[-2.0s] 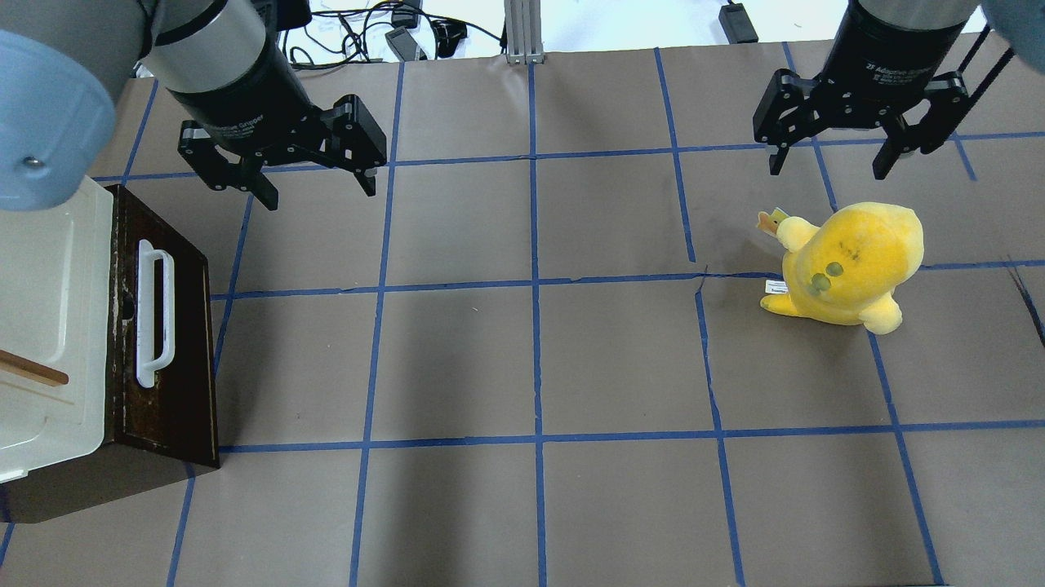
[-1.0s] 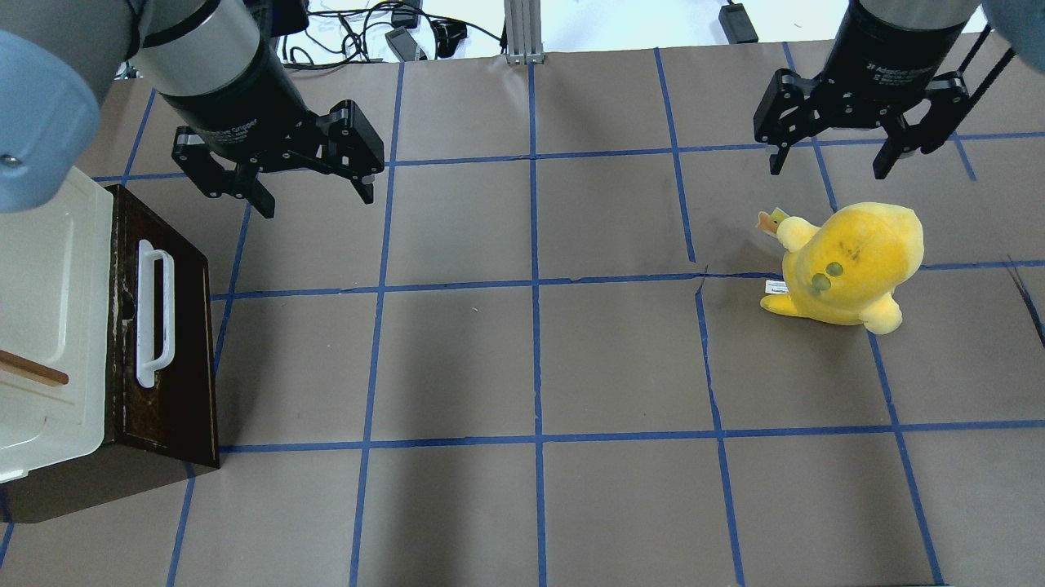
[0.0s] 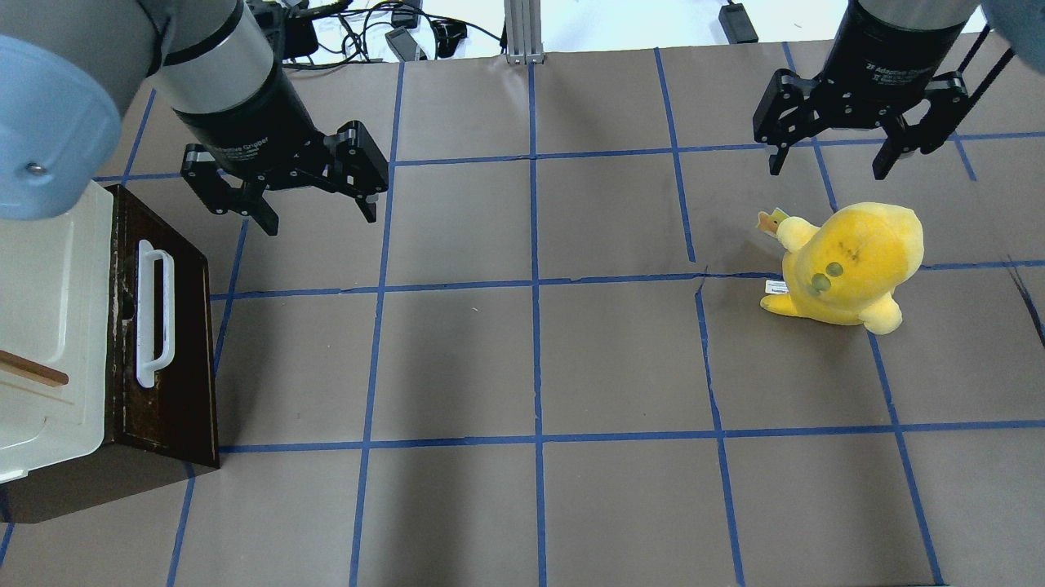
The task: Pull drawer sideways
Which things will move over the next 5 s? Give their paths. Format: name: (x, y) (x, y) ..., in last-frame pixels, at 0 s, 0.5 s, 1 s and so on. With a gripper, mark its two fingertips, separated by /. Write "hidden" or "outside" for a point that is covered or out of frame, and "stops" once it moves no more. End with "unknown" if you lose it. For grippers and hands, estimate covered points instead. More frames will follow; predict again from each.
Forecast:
dark wooden drawer with white handle: (95, 321) (95, 321) (95, 321) (95, 321) (95, 321) (95, 321) (98, 321) (106, 320) (117, 320) (129, 318) (142, 318)
robot's left gripper: (280, 230)/(369, 217) (297, 296)/(378, 304) (226, 313)/(293, 343) (153, 304)/(207, 348) (135, 303)/(174, 343) (143, 317)/(158, 333) (146, 315)/(161, 331) (156, 307)/(170, 324) (167, 306)/(180, 322) (180, 304)/(192, 320) (193, 303)/(205, 318)

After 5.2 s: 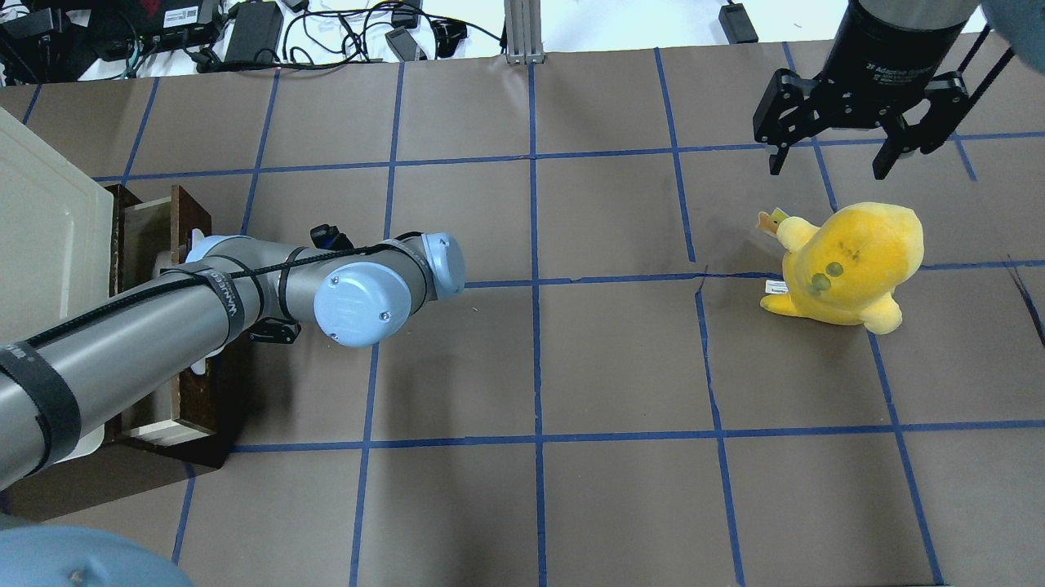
dark wooden drawer with white handle: (145, 318) (152, 317) (160, 317) (166, 316) (172, 316) (183, 316) stops
robot's left gripper: (197, 302)/(208, 318) (206, 302)/(217, 318) (216, 302)/(227, 318) (220, 302)/(230, 318) (224, 302)/(235, 317) (237, 299)/(247, 315) (246, 301)/(256, 316) (253, 292)/(295, 330) (292, 272)/(360, 299) (314, 245)/(399, 256) (244, 226)/(334, 217)

